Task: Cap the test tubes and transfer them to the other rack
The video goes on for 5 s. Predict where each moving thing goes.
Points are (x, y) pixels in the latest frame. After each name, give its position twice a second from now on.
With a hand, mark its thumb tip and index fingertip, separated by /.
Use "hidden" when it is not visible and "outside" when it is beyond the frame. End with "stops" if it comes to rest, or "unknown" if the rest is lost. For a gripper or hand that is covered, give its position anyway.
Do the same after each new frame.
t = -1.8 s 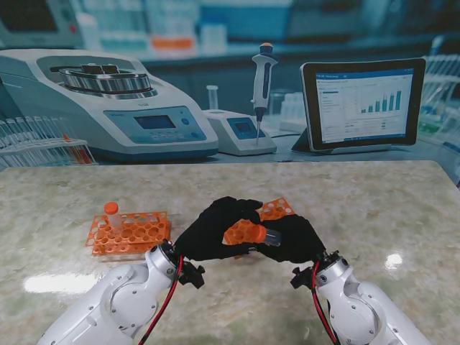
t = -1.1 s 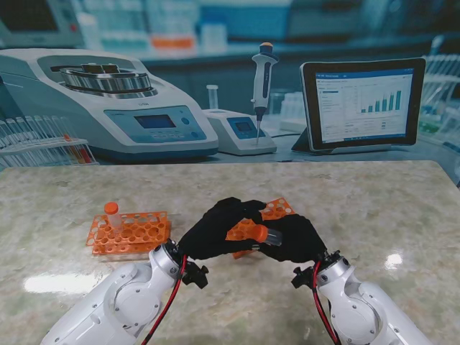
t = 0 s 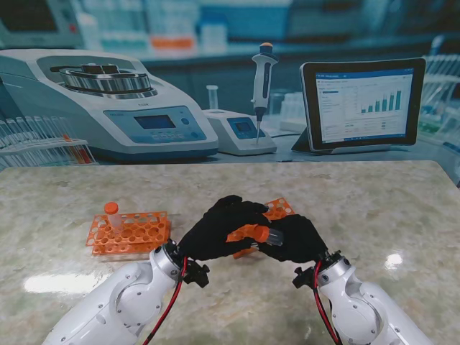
left black-gloved robot hand: (256, 244)/(269, 224) (250, 242)/(272, 245) (257, 249)/(271, 241) (255, 249)/(266, 219) (257, 248)/(264, 220) (257, 247)/(264, 221) (258, 247)/(265, 222) (257, 247)/(267, 224) (257, 248)/(270, 226) (254, 249)/(271, 229) (252, 249)/(275, 251)

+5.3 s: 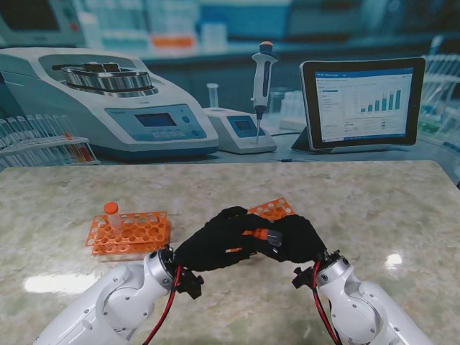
left black-gloved robot hand: (255, 252)/(275, 252) (257, 250)/(274, 246) (261, 248)/(273, 242) (262, 248)/(272, 243) (261, 248)/(270, 243) (258, 247)/(267, 243) (254, 246)/(264, 242) (252, 243)/(262, 240) (253, 244)/(263, 242) (259, 246)/(270, 241) (262, 249)/(274, 244)

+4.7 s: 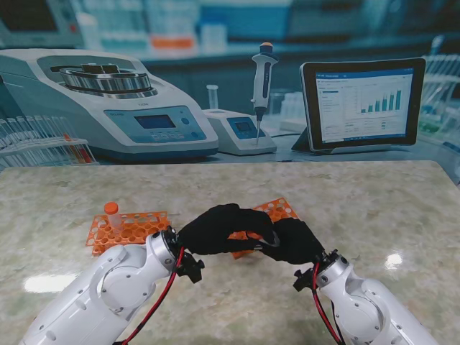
clear test tube with orange cap: (264, 235) (263, 239) (263, 241) (263, 242) (259, 242) (252, 242) (239, 240) (226, 238) (212, 232) (201, 230) (193, 229)
left black-gloved robot hand: (261, 247)/(273, 241) (262, 251)/(275, 246) (262, 253)/(273, 249) (261, 253)/(270, 249) (255, 252)/(265, 247) (248, 250)/(258, 245) (238, 246)/(246, 241) (227, 242)/(234, 238) (213, 236)/(220, 233) (204, 234)/(211, 231) (197, 233)/(203, 230)
right black-gloved robot hand: (257, 247)/(262, 231) (258, 251)/(262, 233) (259, 254)/(262, 234) (257, 255)/(261, 235) (249, 256)/(256, 235) (244, 257)/(250, 235) (244, 258)/(244, 234) (244, 258)/(239, 234) (243, 258)/(237, 235) (241, 246)/(234, 227) (237, 230)/(231, 215)

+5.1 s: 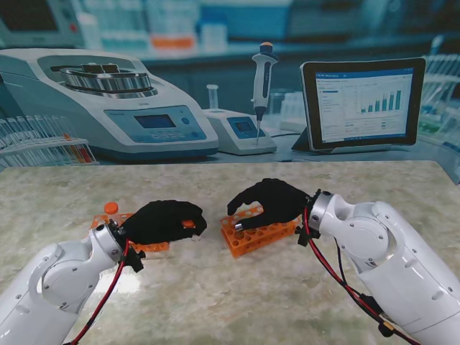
clear test tube with orange cap: (192, 229) (181, 224) (166, 221) (156, 222) (151, 221) (149, 220) (149, 217) (150, 219) (149, 223) (148, 228) (147, 229)
left black-gloved robot hand: (195, 233)/(201, 230) (184, 228)/(190, 224) (168, 224)/(175, 221) (158, 225)/(165, 221) (153, 224)/(160, 220) (152, 222)/(158, 218) (153, 218)/(159, 214) (153, 221)/(160, 217) (152, 224)/(158, 220) (153, 230)/(160, 225) (156, 230)/(164, 222)
right black-gloved robot hand: (236, 227)/(230, 213) (236, 224)/(230, 211) (238, 228)/(232, 214) (239, 229)/(234, 216) (241, 230)/(235, 218) (241, 231)/(236, 218) (242, 232)/(236, 219) stops

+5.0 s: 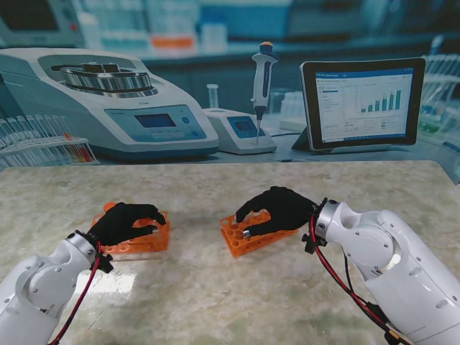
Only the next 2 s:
left black-gloved robot hand: (156, 230)/(164, 222) (163, 222)/(172, 211) (191, 218)/(202, 203) (209, 215)/(217, 200) (216, 215)/(222, 200)
right black-gloved robot hand: (244, 234)/(238, 221) (249, 235)/(242, 220) (258, 239)/(252, 222) (266, 243)/(261, 225) (273, 245)/(269, 228)

